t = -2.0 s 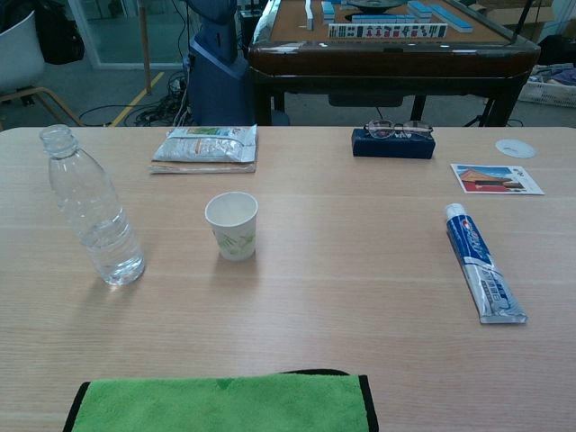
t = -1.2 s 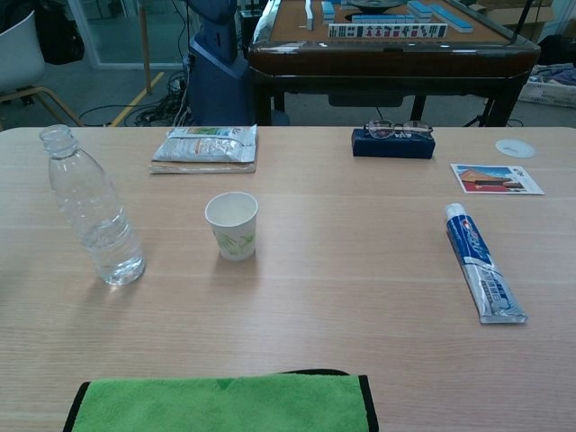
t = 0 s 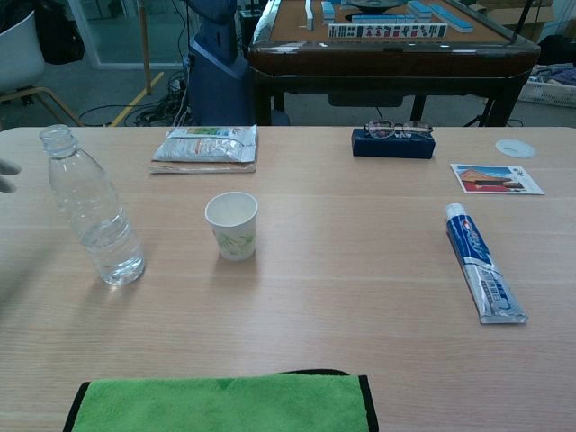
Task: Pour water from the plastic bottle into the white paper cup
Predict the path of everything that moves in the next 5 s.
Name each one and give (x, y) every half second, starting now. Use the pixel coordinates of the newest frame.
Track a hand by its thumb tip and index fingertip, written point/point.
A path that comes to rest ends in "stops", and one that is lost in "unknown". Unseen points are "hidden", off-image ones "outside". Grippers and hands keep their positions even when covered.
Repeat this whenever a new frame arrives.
clear plastic water bottle: (94, 212) (94, 212) (94, 212) (96, 212) (104, 212) (105, 212) (106, 212) (108, 213) (110, 212) (112, 205) (123, 186)
five-fingered robot hand: (0, 249)/(20, 170) (28, 253)/(46, 171) (57, 255)/(76, 175) (92, 248)/(107, 172) (112, 244)/(124, 172) (121, 244)/(130, 181) (127, 245)/(135, 195) (134, 240)/(141, 203) (139, 235)/(141, 206) (144, 225)/(140, 198) (152, 217)/(147, 177)

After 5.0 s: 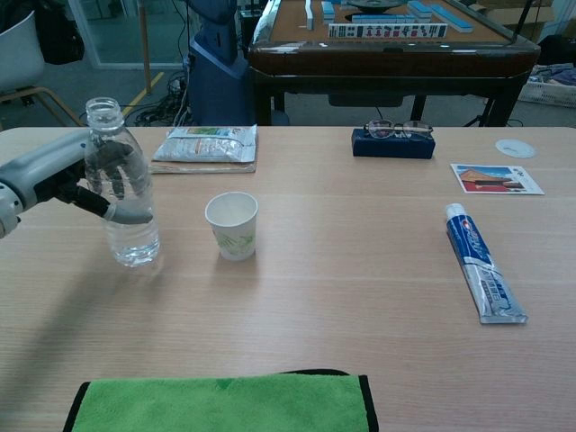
clear plastic water bottle: (123, 186) (136, 171) (137, 165) (140, 168) (147, 174) (147, 177) (147, 179) (147, 174) (149, 169) stops
five-fingered robot hand: (152, 217)/(147, 177) (155, 211)/(159, 163) (150, 200)/(164, 151) (148, 202)/(168, 153) (150, 205)/(176, 158) (146, 208)/(176, 162) (142, 209)/(177, 165) (142, 200)/(178, 160) (144, 196)/(181, 157) stops

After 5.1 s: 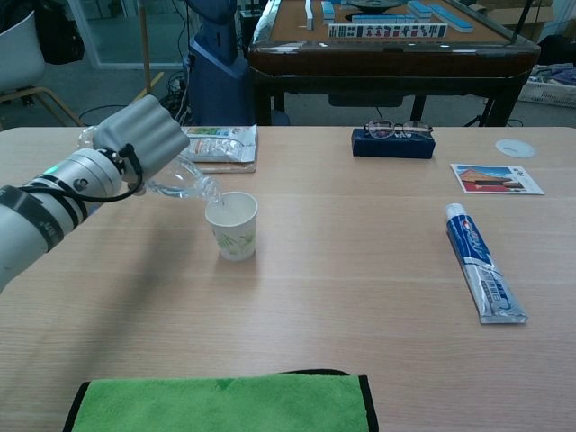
clear plastic water bottle: (148, 165) (144, 166) (154, 179) (154, 182) (140, 175) (120, 160) (92, 159) (77, 173) (82, 182) (87, 185) (87, 185)
five-fingered robot hand: (143, 192)/(183, 156) (140, 195)/(179, 158) (152, 208)/(181, 164) (160, 211)/(174, 162) (161, 203)/(160, 154) (150, 184)/(131, 146) (127, 177)/(99, 147) (112, 190)/(87, 160) (112, 207)/(88, 162) (103, 217)/(81, 155) (60, 234)/(52, 158)

